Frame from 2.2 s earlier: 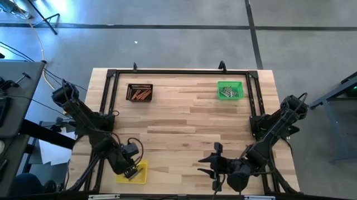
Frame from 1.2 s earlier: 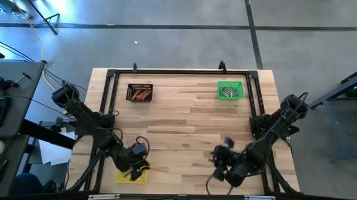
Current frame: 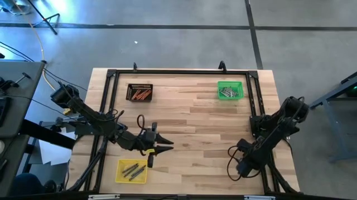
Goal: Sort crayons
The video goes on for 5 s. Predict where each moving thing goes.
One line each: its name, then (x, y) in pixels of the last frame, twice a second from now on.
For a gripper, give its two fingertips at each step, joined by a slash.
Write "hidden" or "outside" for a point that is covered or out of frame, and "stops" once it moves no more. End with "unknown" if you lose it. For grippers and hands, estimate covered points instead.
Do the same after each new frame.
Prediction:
orange-brown crayon: hidden hidden hidden hidden (247, 156) (247, 156) hidden (209, 139) (199, 138) (191, 142) (189, 141)
robot's left gripper: (174, 144)/(174, 147) (174, 144)/(174, 147) (174, 144)/(174, 147) (174, 144)/(174, 147) (174, 144)/(174, 147) (174, 144)/(174, 147) (173, 144)/(173, 148) (174, 146)/(174, 150) (184, 143)/(184, 148) (187, 141)/(186, 149) (187, 140)/(187, 148)
robot's right gripper: (252, 152)/(255, 149) (253, 151)/(256, 148) (251, 150)/(254, 147) (249, 151)/(252, 148) (243, 152)/(246, 149) (242, 151)/(243, 151) (233, 151)/(233, 151) (208, 137)/(208, 137) (199, 136)/(199, 136) (192, 140)/(192, 140) (184, 140)/(184, 140)

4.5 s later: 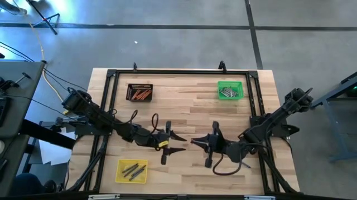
orange-brown crayon: (191, 142) (189, 141) (187, 141) (185, 141) hidden hidden hidden hidden hidden hidden (144, 94)
robot's left gripper: (187, 141)/(186, 149) (187, 140)/(187, 148) (188, 141)/(187, 143) (187, 142)/(187, 142) (167, 119)/(167, 119) (137, 93)/(137, 93) (140, 88)/(140, 88) (145, 88)/(145, 88) (144, 89)/(146, 90) (163, 93)/(165, 95) (182, 125)/(182, 128)
robot's right gripper: (192, 140)/(192, 140) (184, 140)/(184, 140) (182, 138)/(182, 138) (183, 140)/(183, 137) (200, 144)/(202, 139) (203, 148)/(205, 143) (203, 146)/(204, 141) (204, 146)/(205, 140) (204, 147)/(206, 141) (221, 151)/(223, 147) (235, 162)/(239, 157)

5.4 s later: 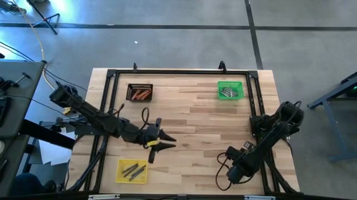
gray crayon: hidden hidden hidden hidden hidden hidden hidden (202, 149) (200, 150) (196, 150) (191, 145)
robot's left gripper: (177, 141)/(177, 145) (173, 148)/(172, 152) (173, 148)/(172, 152) (173, 148)/(172, 152) (173, 148)/(172, 153) (170, 154)/(169, 159) (167, 156)/(167, 160) (180, 151)/(180, 156) (189, 153)/(187, 160) (192, 149)/(190, 157) (193, 145)/(191, 154)
robot's right gripper: (240, 160)/(242, 156) (240, 163)/(243, 158) (237, 163)/(239, 158) (236, 162)/(238, 157) (234, 161)/(234, 161) (231, 159)/(231, 159) (209, 151)/(209, 151) (202, 146)/(202, 146) (199, 149)/(199, 149) (196, 151)/(196, 151) (191, 144)/(191, 144)

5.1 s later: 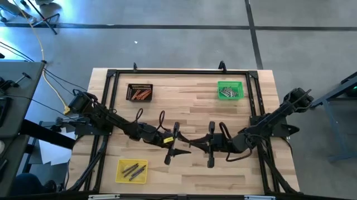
gray crayon: (190, 144) (190, 145) (189, 147) (171, 160) (148, 172) hidden hidden (133, 172) stops
robot's left gripper: (193, 144)/(191, 153) (193, 146)/(193, 147) (193, 147)/(193, 147) (175, 161)/(175, 161) (135, 176)/(135, 176) (130, 172)/(131, 173) (133, 171)/(134, 173) (158, 173)/(158, 173) (182, 133)/(182, 133) (181, 125)/(181, 125) (172, 116)/(172, 116)
robot's right gripper: (190, 143)/(190, 143) (190, 144)/(190, 144) (190, 147)/(190, 142) (202, 153)/(202, 148) (205, 155)/(205, 150) (205, 154)/(205, 149) (205, 153)/(205, 148) (205, 152)/(205, 147) (210, 132)/(212, 128) (223, 108)/(226, 105) (223, 109)/(225, 106)

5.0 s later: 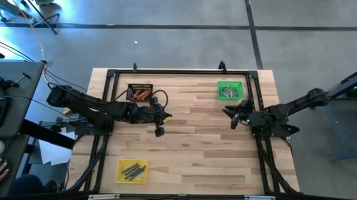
robot's left gripper: (172, 116)/(172, 116) (172, 112)/(172, 112) (172, 111)/(172, 112) (173, 111)/(173, 112) (174, 111)/(174, 111) (174, 114)/(174, 114) (174, 120)/(174, 121) (174, 125)/(174, 125) (181, 139)/(181, 139) (168, 136)/(168, 137) (154, 116)/(155, 117)
robot's right gripper: (223, 109)/(225, 106) (222, 112)/(223, 109) (221, 114)/(223, 112) (220, 119)/(221, 117) (220, 121)/(221, 119) (222, 119)/(222, 117) (227, 114)/(226, 113) stops

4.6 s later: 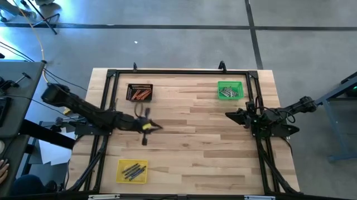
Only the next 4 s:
robot's left gripper: (164, 129)/(164, 130) (153, 114)/(153, 115) (146, 108)/(146, 108) (142, 101)/(142, 101) (139, 95)/(139, 95) (137, 93)/(137, 93) (137, 93)/(137, 94) (137, 92)/(137, 92) (135, 89)/(135, 89)

